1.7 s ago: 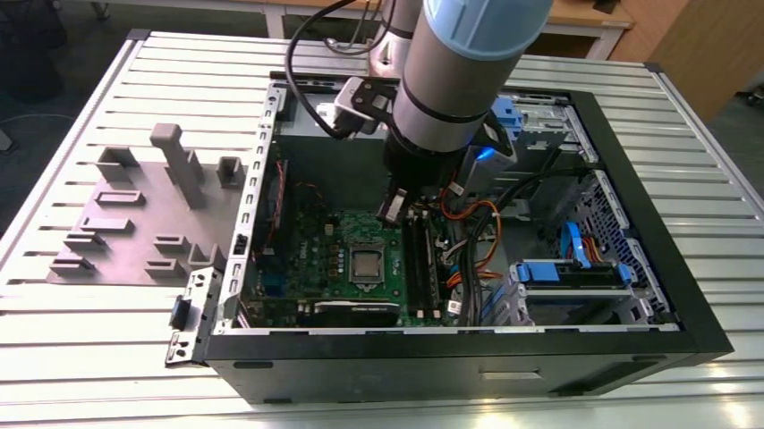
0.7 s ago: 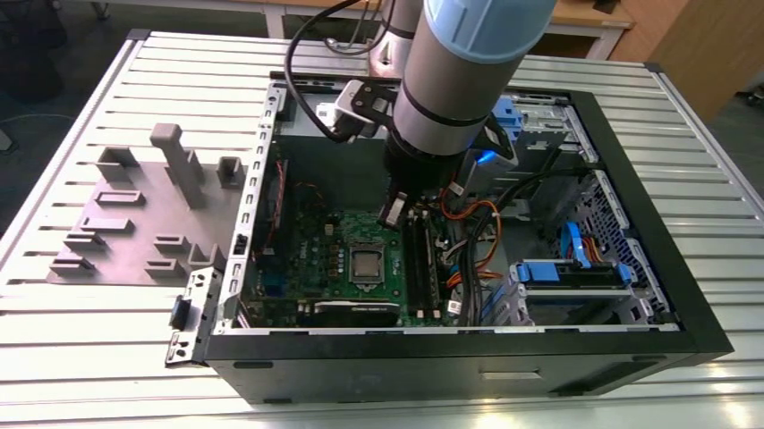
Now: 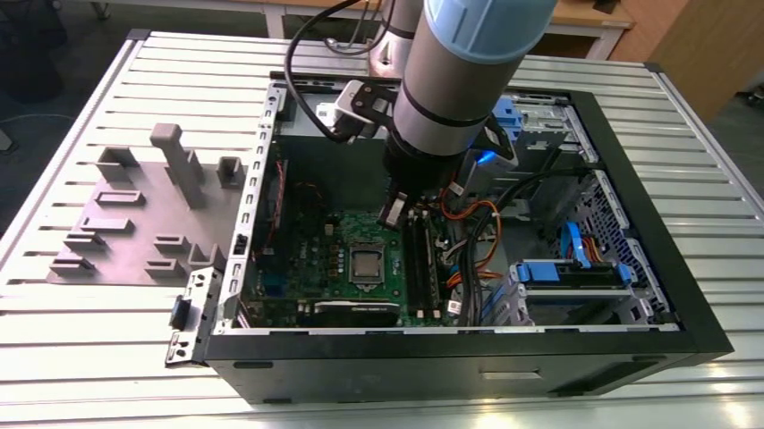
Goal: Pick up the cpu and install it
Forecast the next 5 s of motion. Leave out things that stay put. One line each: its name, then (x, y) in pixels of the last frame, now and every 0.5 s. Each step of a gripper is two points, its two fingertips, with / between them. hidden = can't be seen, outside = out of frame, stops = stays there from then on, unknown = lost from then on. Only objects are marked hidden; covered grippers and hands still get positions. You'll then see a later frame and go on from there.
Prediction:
gripper: (399, 219)/(399, 219) (399, 219)/(399, 220) (399, 219)/(399, 220) (399, 220)/(399, 220) (398, 220)/(398, 221) (398, 224)/(398, 224) (398, 227)/(398, 228) (399, 230)/(399, 231) stops

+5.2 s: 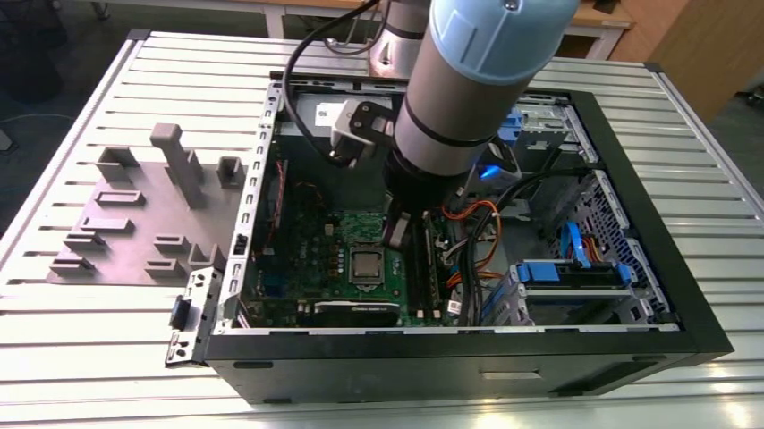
gripper: (399, 235)/(399, 236) (399, 238)/(399, 238) (399, 240)/(398, 241) (397, 242)/(397, 242) (397, 243)/(397, 243) (399, 243)/(399, 244) (399, 244)/(399, 244) (397, 245)/(397, 245) (397, 247)/(397, 248) (397, 249)/(397, 250) (397, 253)/(397, 254)

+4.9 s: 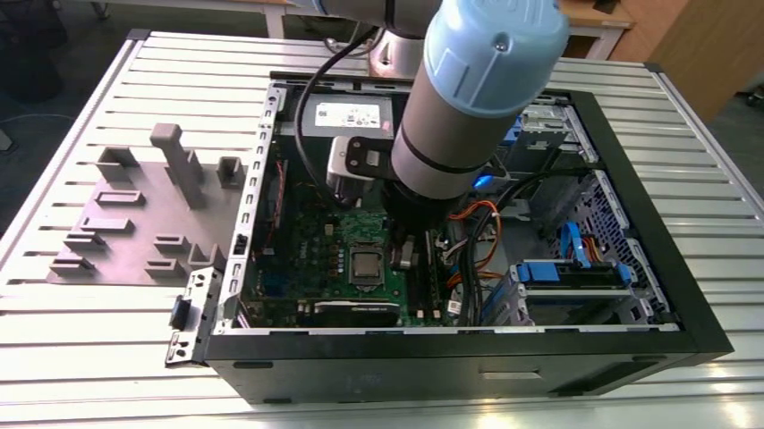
gripper: (397, 252)/(397, 253) (397, 258)/(397, 259) (397, 262)/(397, 263) (397, 267)/(397, 267) (396, 270)/(396, 271) (396, 273)/(396, 273) (396, 276)/(396, 277) stops

